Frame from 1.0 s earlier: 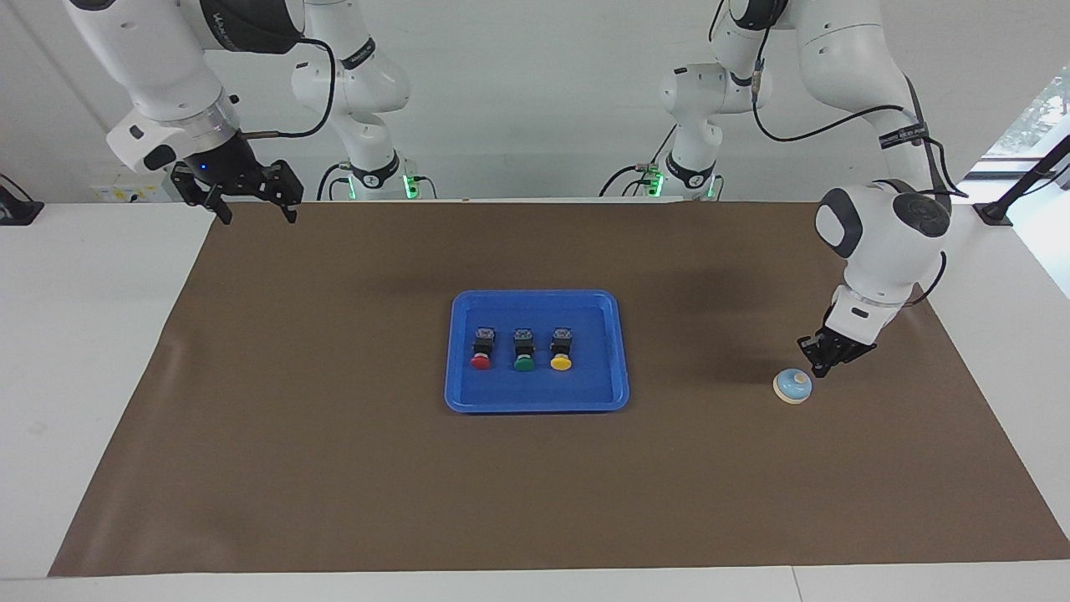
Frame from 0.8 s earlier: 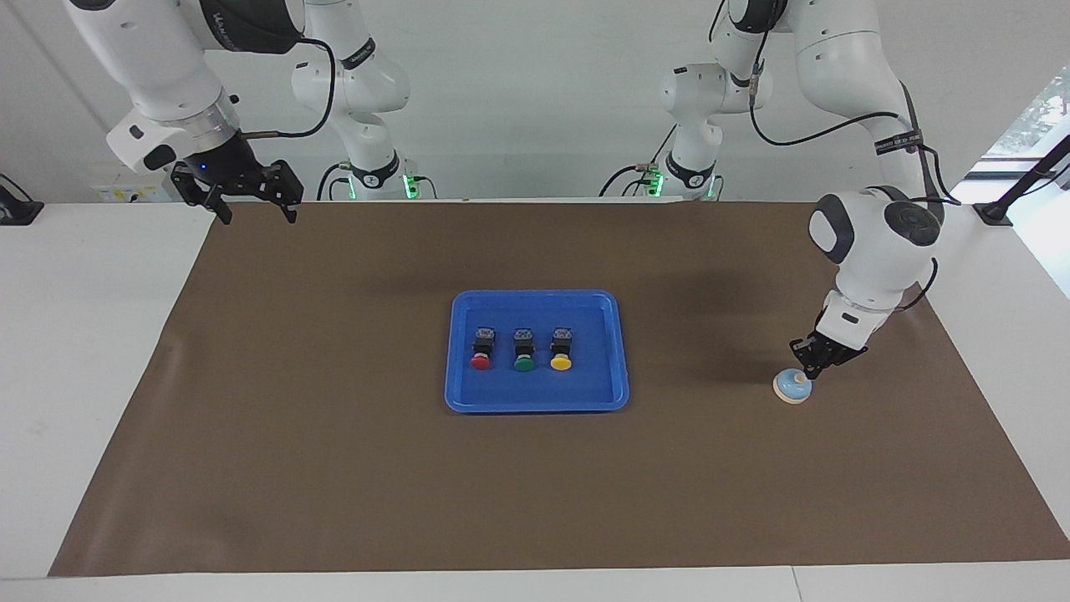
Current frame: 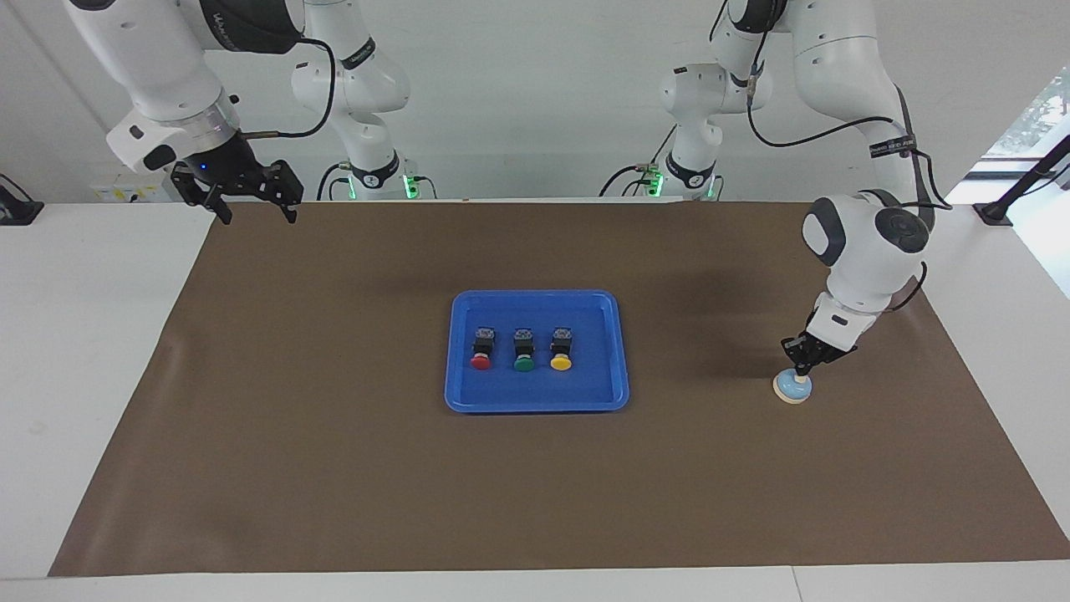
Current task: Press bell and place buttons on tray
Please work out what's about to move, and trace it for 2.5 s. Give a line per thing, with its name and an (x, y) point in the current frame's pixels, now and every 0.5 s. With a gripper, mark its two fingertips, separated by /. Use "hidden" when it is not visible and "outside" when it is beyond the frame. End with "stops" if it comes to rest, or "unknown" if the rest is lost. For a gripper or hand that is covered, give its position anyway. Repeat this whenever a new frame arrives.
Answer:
robot's left gripper: (804, 377)/(804, 377) (802, 377)/(803, 377) (839, 342)/(842, 342) (842, 268)/(887, 265) (835, 257)/(889, 254) (830, 254)/(883, 251)

